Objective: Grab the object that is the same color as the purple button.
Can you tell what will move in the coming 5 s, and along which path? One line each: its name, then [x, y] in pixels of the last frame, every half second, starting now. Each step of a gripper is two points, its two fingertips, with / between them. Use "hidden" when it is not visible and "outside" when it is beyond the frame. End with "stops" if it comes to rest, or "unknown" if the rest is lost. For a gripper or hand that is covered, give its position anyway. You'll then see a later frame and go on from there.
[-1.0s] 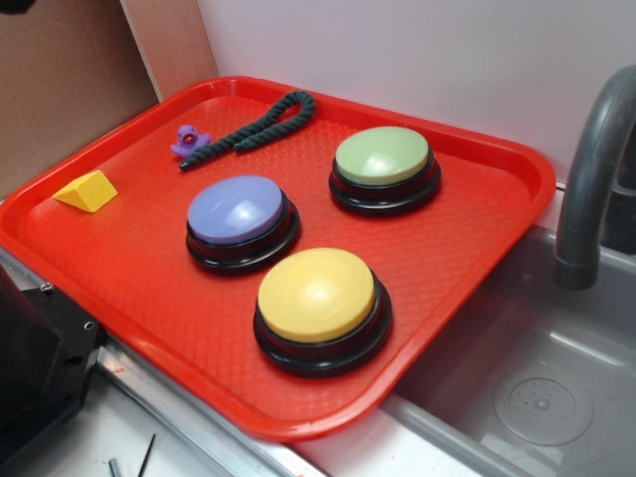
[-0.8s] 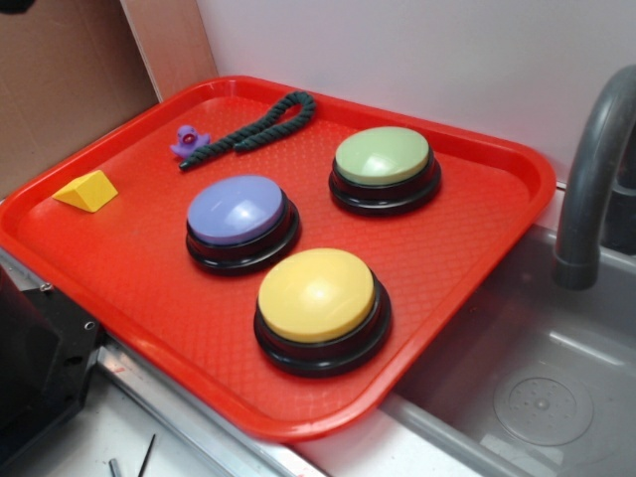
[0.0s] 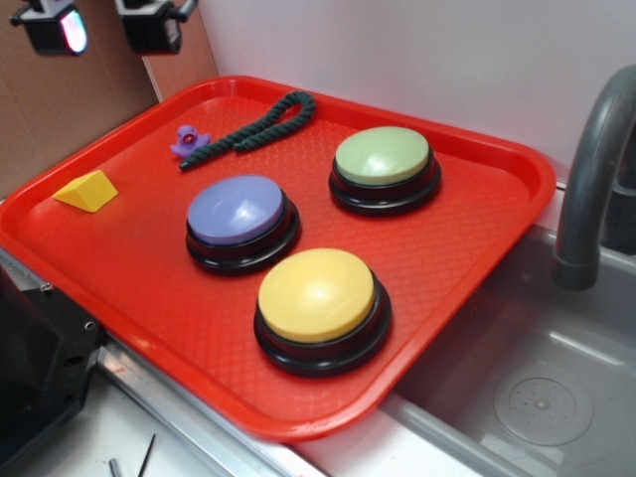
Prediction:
purple rubber duck: [190, 143] [190, 143] [190, 143] [190, 143] [191, 143] [194, 146] [195, 154] [195, 154] [195, 154] [194, 152] [159, 121]
robot's right gripper: [80, 57]/[157, 55] [72, 99]/[142, 76] [70, 99]/[140, 75] [121, 123]/[183, 97] [142, 143]/[199, 117] [171, 157]/[212, 138] [159, 118]/[177, 109] [143, 93]/[161, 85] [150, 146]/[195, 123] [164, 176]/[219, 143] [178, 174]/[220, 153]

